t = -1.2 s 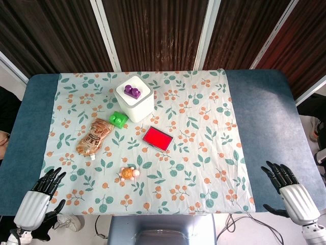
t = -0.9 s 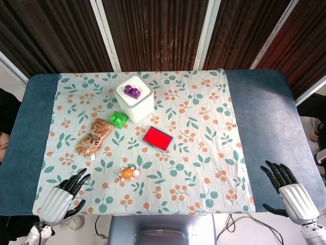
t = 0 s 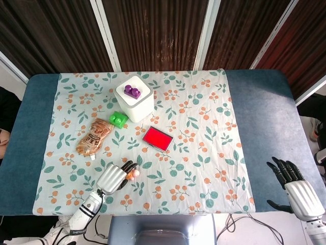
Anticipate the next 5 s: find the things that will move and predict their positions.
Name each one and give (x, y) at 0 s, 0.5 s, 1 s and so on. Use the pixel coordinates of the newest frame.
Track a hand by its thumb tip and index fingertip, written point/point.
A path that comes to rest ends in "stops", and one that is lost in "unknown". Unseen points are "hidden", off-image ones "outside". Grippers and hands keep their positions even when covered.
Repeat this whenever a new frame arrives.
left robot hand: (127, 181)/(137, 164) (126, 180)/(131, 168) (125, 177)/(129, 165) (125, 175)/(129, 163) (123, 176)/(130, 161) (122, 177)/(130, 161) (122, 177)/(129, 163) (123, 177)/(128, 165) (124, 178)/(134, 159) (94, 183)/(101, 160) (58, 204)/(58, 178)
right robot hand: (267, 201)/(267, 163) (267, 201)/(267, 163) (267, 201)/(267, 163) (267, 201)/(267, 163) (267, 201)/(267, 163) (267, 201)/(267, 163) (267, 201)/(267, 163) (267, 201)/(266, 163) (267, 202)/(267, 163) (268, 203)/(267, 164) (261, 203)/(259, 164)

